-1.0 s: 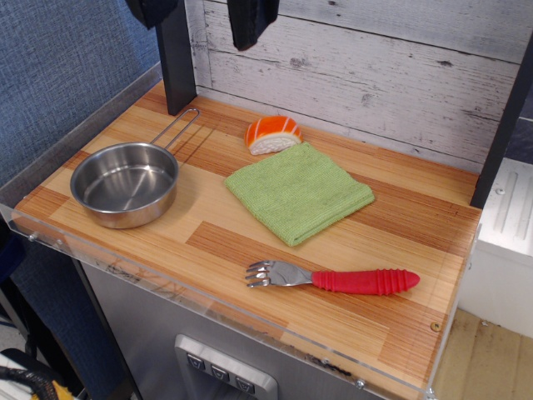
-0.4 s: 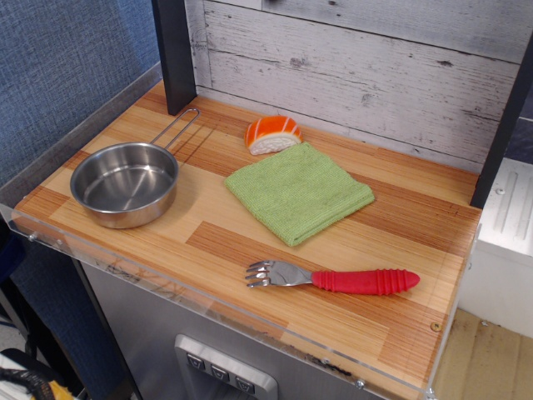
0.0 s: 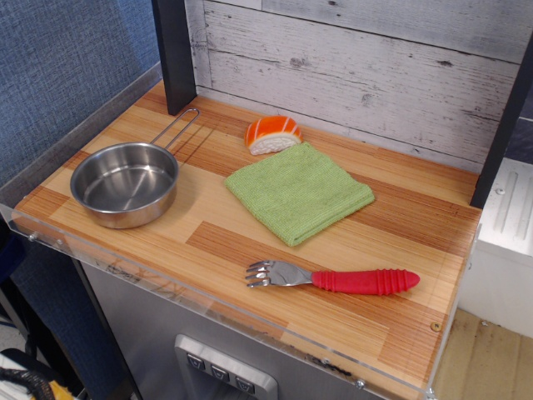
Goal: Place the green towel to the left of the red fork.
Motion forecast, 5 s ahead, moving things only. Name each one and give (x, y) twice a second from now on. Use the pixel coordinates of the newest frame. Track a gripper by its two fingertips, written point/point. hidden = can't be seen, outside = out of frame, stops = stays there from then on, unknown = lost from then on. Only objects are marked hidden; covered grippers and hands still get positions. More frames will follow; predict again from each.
green towel: (299, 193) (299, 193) (299, 193) (299, 193) (299, 193) (299, 192) (301, 192) (275, 227) (235, 253) (224, 249) (222, 246)
black robot gripper: outside (253, 51)/(321, 76) (277, 108)/(336, 132) (292, 152)/(343, 176) (291, 176)/(341, 200) (290, 191)/(337, 215) (291, 192)/(339, 213) (266, 225)/(313, 251) (227, 248)/(274, 275) (215, 243)/(264, 268) (218, 231)/(267, 256)

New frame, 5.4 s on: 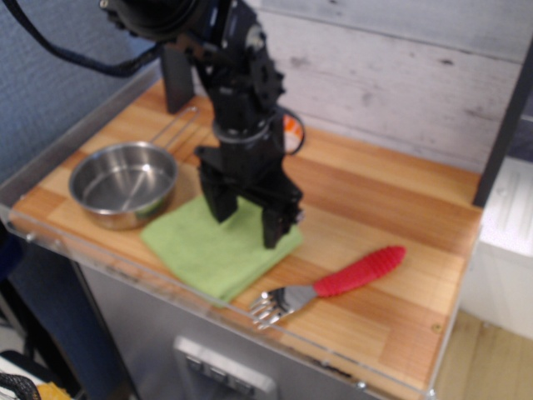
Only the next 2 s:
green towel: (220, 244) (255, 239) (261, 238) stops
black robot gripper: (221, 221)/(270, 247) (226, 174)/(280, 199) (226, 122)/(286, 144) (224, 111)/(285, 135) (223, 105)/(284, 129)

